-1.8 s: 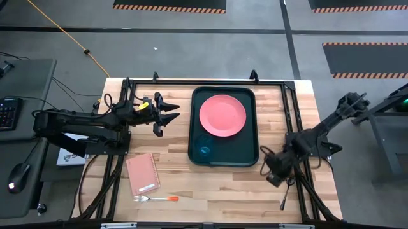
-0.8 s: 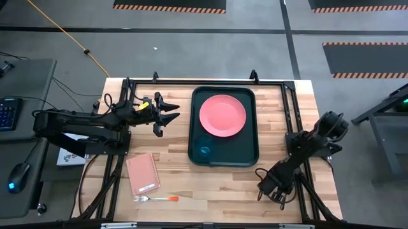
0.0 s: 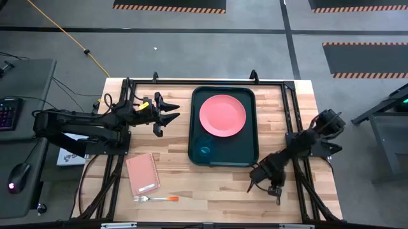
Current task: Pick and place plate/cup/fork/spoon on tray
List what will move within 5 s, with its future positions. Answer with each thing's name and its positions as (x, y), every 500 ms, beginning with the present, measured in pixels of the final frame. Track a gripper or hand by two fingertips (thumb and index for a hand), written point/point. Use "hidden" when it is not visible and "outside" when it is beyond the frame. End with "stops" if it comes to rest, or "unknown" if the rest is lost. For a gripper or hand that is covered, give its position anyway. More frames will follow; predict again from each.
dark metal spoon: (279, 189) (272, 182) hidden hidden (271, 183) (271, 183) (271, 183) (271, 183) (273, 181) (257, 149) (242, 118)
robot's right gripper: (281, 184)/(281, 184) (273, 174)/(273, 174) (281, 171)/(281, 171) (273, 175)/(277, 172) (270, 182)/(276, 178) (270, 183)/(276, 179) (265, 180)/(271, 177) (266, 180)/(272, 177) (272, 177)/(272, 177) (268, 165)/(268, 165) (249, 116)/(249, 116)

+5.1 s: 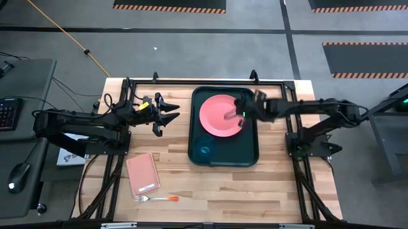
dark metal spoon: (239, 111) hidden hidden hidden hidden hidden hidden (224, 140) stops
robot's right gripper: (245, 108)/(245, 108) (229, 87)/(229, 87) (224, 91)/(224, 91) (222, 93)/(222, 93) (233, 88)/(233, 88) (239, 129)/(239, 129) (227, 139)/(227, 139) (223, 140)/(223, 140) (222, 140)/(222, 140) (221, 140)/(221, 140) (220, 143)/(220, 142)

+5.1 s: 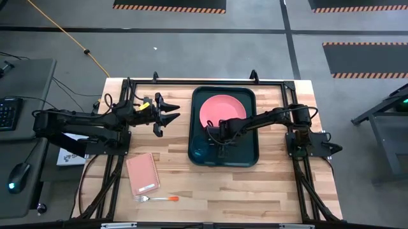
fork with orange handle: (156, 198) (156, 198) (156, 198) (156, 198) (156, 198) (156, 198) (156, 198) (156, 198) (156, 198) (158, 193) (163, 185)
hand on the left: outside outside outside outside outside outside (85, 93)/(84, 98) (95, 99)/(93, 105) (97, 97)/(96, 103) (98, 95)/(98, 100) (100, 93)/(100, 98)
hand on the right: outside outside outside outside outside outside (100, 87)/(103, 90) (103, 86)/(106, 89) (104, 84)/(107, 87) (104, 81)/(107, 85) (106, 78)/(109, 82)
robot's left gripper: (180, 107)/(180, 113) (180, 107)/(180, 113) (180, 108)/(180, 114) (181, 109)/(181, 115) (182, 115)/(181, 121) (174, 162)/(172, 169) (164, 188)/(162, 196) (155, 195)/(154, 202) (154, 193)/(154, 196) (159, 199)/(159, 199) (160, 185)/(160, 185)
robot's right gripper: (220, 143)/(220, 141) (220, 142)/(221, 138) (226, 139)/(226, 135) (237, 142)/(239, 138) (231, 127)/(233, 122) (230, 124)/(232, 119) (229, 126)/(231, 121) stops

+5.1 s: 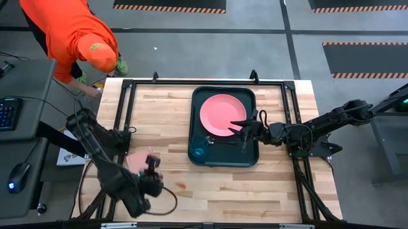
fork with orange handle: (164, 183) (177, 113) (201, 113) (207, 111) (210, 111) (212, 111) (210, 110) (215, 111) stops
hand on the left: (100, 92)/(100, 97) (99, 100)/(98, 106) (85, 44)/(85, 50) outside outside outside outside outside outside outside outside
hand on the right: (106, 78)/(109, 81) (99, 86)/(103, 90) (75, 29)/(80, 31) outside outside outside outside outside outside outside outside
robot's left gripper: (163, 175)/(163, 176) (172, 111)/(172, 111) (196, 109)/(196, 109) (202, 108)/(202, 108) (205, 108)/(205, 108) (205, 107)/(205, 107) (203, 107)/(203, 107) (209, 108)/(209, 108) (212, 109)/(212, 109) stops
robot's right gripper: (229, 128)/(230, 123) (228, 131)/(229, 125) (228, 130)/(229, 125) (231, 120)/(233, 116) (229, 118)/(231, 114) (229, 117)/(231, 113) (229, 117)/(231, 113) (229, 117)/(231, 114) (229, 116)/(231, 113) (230, 112)/(230, 112) (230, 112)/(230, 112)

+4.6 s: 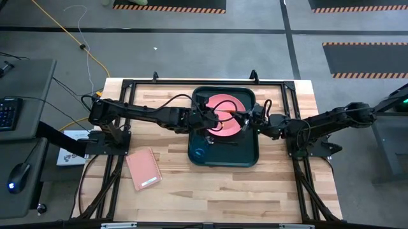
fork with orange handle: (218, 111) (218, 110) (218, 110) (221, 109) (224, 116) (227, 129) (230, 142) (228, 144) (226, 145) (226, 147) (226, 148)
robot's left gripper: (212, 109)/(212, 109) (212, 110)/(212, 111) (212, 106)/(212, 111) (207, 101)/(208, 108) (190, 111)/(192, 119) (173, 115)/(175, 123) stops
robot's right gripper: (230, 112)/(230, 112) (231, 111)/(231, 111) (231, 111)/(231, 111) (232, 111)/(232, 111) (241, 114)/(241, 114) (241, 126)/(241, 126) (246, 143)/(246, 143) (241, 144)/(241, 144) (239, 146)/(239, 146) (237, 148)/(237, 148) (237, 151)/(237, 151)

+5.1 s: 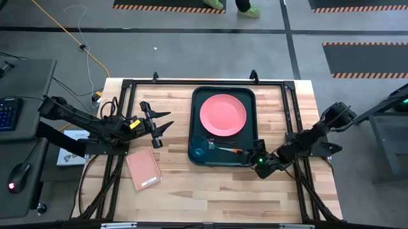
robot's right gripper: (238, 152)/(238, 152) (239, 153)/(241, 153) (237, 152)/(240, 152) (237, 149)/(240, 148) (236, 144)/(239, 142) (242, 156)/(242, 155) (244, 152)/(244, 152) (243, 153)/(243, 153) stops

